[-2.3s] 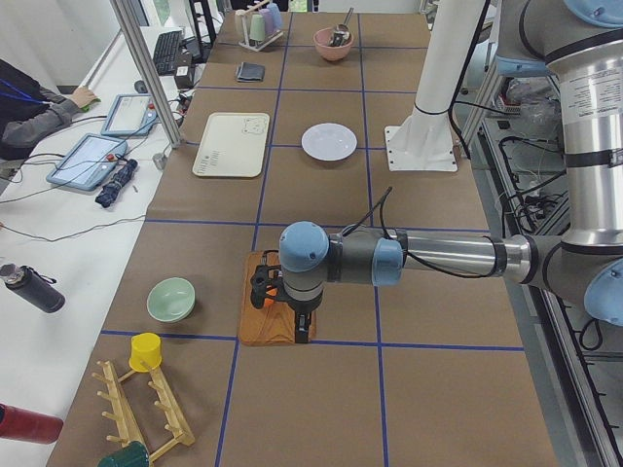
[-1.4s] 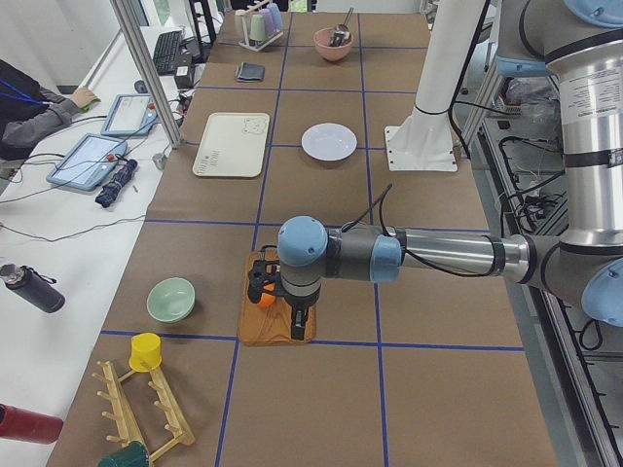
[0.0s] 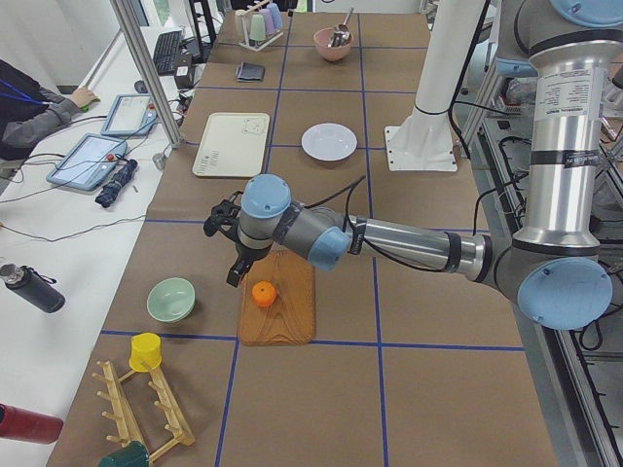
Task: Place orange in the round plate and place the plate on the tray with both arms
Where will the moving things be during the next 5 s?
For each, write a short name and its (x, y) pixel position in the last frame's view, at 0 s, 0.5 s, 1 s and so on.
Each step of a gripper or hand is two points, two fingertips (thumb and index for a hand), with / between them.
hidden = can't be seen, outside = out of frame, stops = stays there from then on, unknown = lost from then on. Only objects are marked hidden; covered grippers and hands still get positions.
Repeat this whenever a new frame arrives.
orange: (264, 294) (264, 294) (264, 294) (263, 291) (262, 276) (261, 250) (270, 178) (290, 155) (309, 134) (321, 138) (332, 142)
robot's left gripper: (237, 281)/(256, 254) (247, 295)/(261, 268) (251, 301)/(263, 275) (257, 306)/(268, 281) (260, 303)/(269, 283) (256, 261)/(264, 242) (269, 190)/(272, 173) (294, 148)/(294, 134) (317, 144)/(316, 132) (331, 147)/(330, 136) (331, 147)/(330, 135)
robot's right gripper: (289, 17)/(285, 9) (291, 36)/(290, 28) (292, 39)/(291, 31) (292, 39)/(291, 31) (293, 39)/(291, 31) (293, 39)/(291, 31) (290, 40)/(289, 33) (284, 47)/(286, 42) (280, 59)/(286, 55) stops

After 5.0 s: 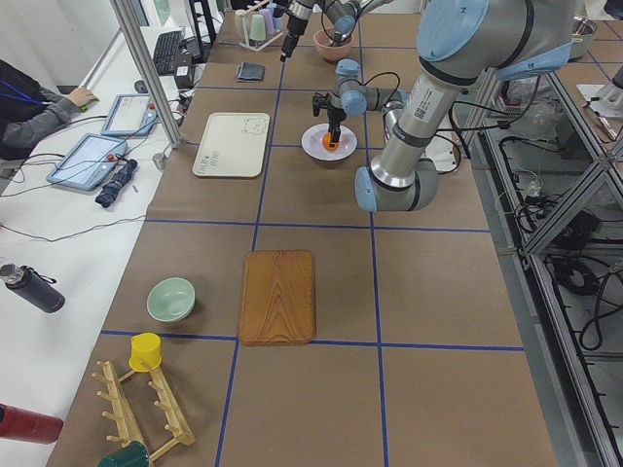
orange: (332, 142) (332, 142) (332, 142) (332, 142) (332, 142) (332, 142) (332, 142) (326, 141) (318, 140) (310, 139) (290, 125)
round white plate: (329, 142) (329, 142) (329, 142) (329, 142) (329, 142) (329, 142) (329, 142) (326, 142) (321, 141) (317, 140) (297, 124)
robot's left gripper: (331, 148)/(330, 136) (321, 138)/(320, 122) (280, 150)/(286, 134) (240, 202)/(253, 182) (226, 290)/(244, 262) (238, 346)/(256, 310) (244, 354)/(261, 317) stops
robot's right gripper: (281, 63)/(287, 59) (286, 65)/(292, 62) (300, 81)/(308, 81) (325, 100)/(334, 103) (337, 109)/(347, 113) (340, 118)/(351, 122) (339, 129)/(349, 131) (334, 132)/(341, 134) (330, 133)/(333, 134) (322, 126)/(324, 127) (311, 115)/(312, 116)

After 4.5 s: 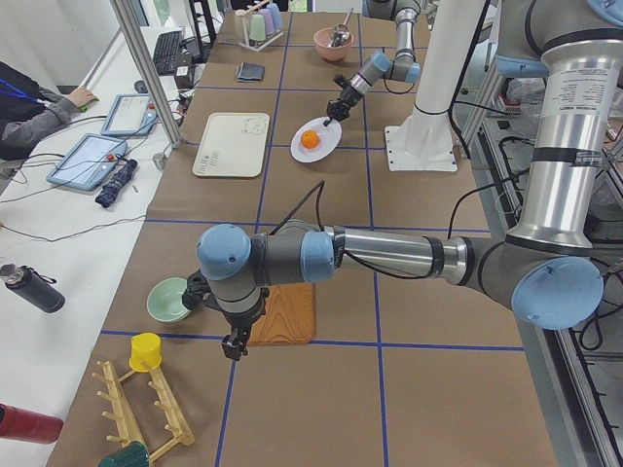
orange: (310, 139) (288, 124) (264, 115) (234, 123) (215, 130) (217, 135) stops
round white plate: (316, 140) (296, 123) (272, 114) (243, 122) (222, 130) (224, 135) (226, 138) stops
robot's left gripper: (243, 352)/(261, 315) (243, 351)/(260, 315) (248, 351)/(265, 315) (254, 350)/(271, 314) (254, 349)/(271, 313) (253, 347)/(270, 311) (253, 347)/(270, 311) (262, 350)/(277, 313) (281, 343)/(292, 307) (286, 347)/(298, 311) (295, 347)/(302, 310)
robot's right gripper: (322, 125)/(323, 126) (310, 114)/(311, 115) (284, 98)/(285, 99) (248, 111)/(250, 112) (237, 123)/(238, 123) (240, 128)/(241, 129) (245, 129)/(255, 132) (245, 117)/(258, 113) (251, 81)/(257, 71) (261, 28)/(262, 17) (282, 1)/outside

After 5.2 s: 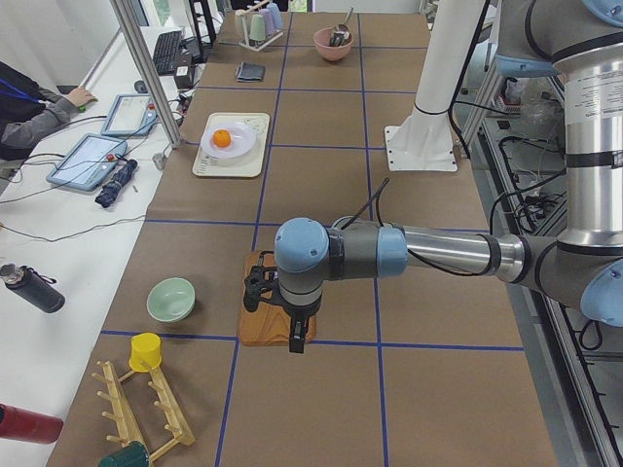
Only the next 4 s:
long stick with green handle: (104, 57) (104, 57) (104, 57) (104, 57) (104, 57) (104, 57) (90, 53) (75, 48) (64, 45)
human hand: (86, 87)/(96, 99) (86, 87)/(96, 99) (86, 87)/(96, 99) (86, 87)/(96, 99) (86, 87)/(96, 99) (86, 87)/(96, 100) (82, 84)/(93, 95) (77, 80)/(89, 89) (74, 77)/(87, 86)
robot's left gripper: (300, 347)/(305, 309) (303, 351)/(307, 313) (305, 353)/(309, 314) (310, 356)/(314, 317) stops
robot's right gripper: outside (317, 5)/outside (315, 2)/outside stops

